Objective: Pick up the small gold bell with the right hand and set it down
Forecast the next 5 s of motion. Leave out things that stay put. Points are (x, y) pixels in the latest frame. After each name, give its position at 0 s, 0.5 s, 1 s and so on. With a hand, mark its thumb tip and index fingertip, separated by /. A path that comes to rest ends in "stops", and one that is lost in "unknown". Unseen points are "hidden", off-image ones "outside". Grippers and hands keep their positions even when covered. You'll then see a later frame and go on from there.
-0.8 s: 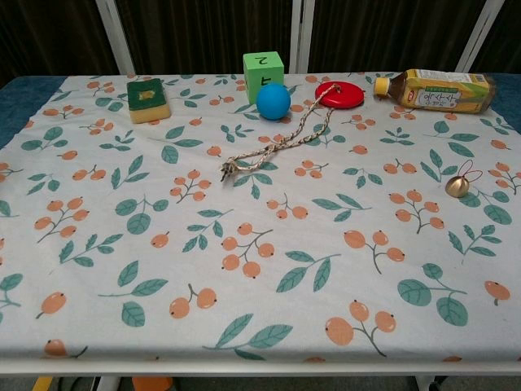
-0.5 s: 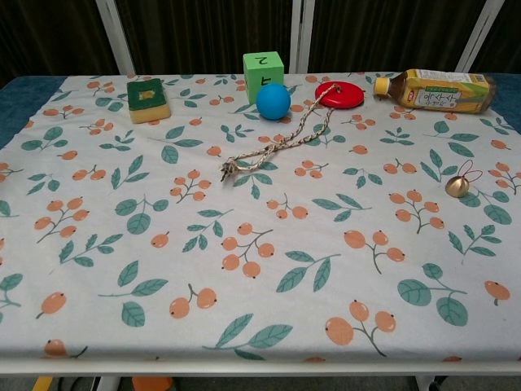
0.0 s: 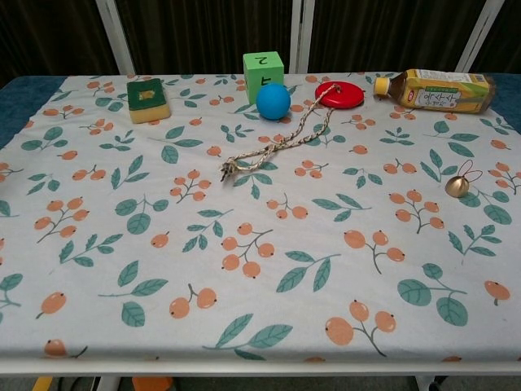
small gold bell: (457, 187) (457, 187) (457, 187) (457, 187) (457, 187) (457, 187) (458, 178) (462, 149) (465, 135) (474, 134) (485, 125)
five-fingered robot hand: outside (498, 184)/(445, 116) (479, 187)/(443, 150) (468, 183)/(448, 166) (465, 180)/(455, 172) (463, 179)/(460, 174) (465, 169)/(463, 165) (471, 139)/(469, 135) (476, 126)/(474, 122) (483, 125)/(481, 121) (493, 116)/(490, 112)

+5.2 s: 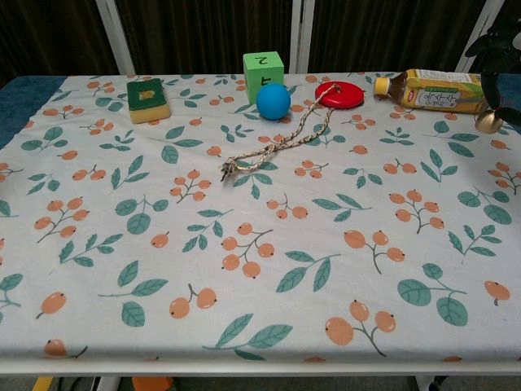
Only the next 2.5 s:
small gold bell: (489, 121) (469, 125) (477, 127) (446, 172) (436, 188) (436, 190)
five-fingered robot hand: (497, 112)/(494, 108) (474, 119)/(471, 114) (487, 117)/(484, 112) (454, 163)/(451, 159) (444, 179)/(441, 175) (458, 180)/(423, 117)

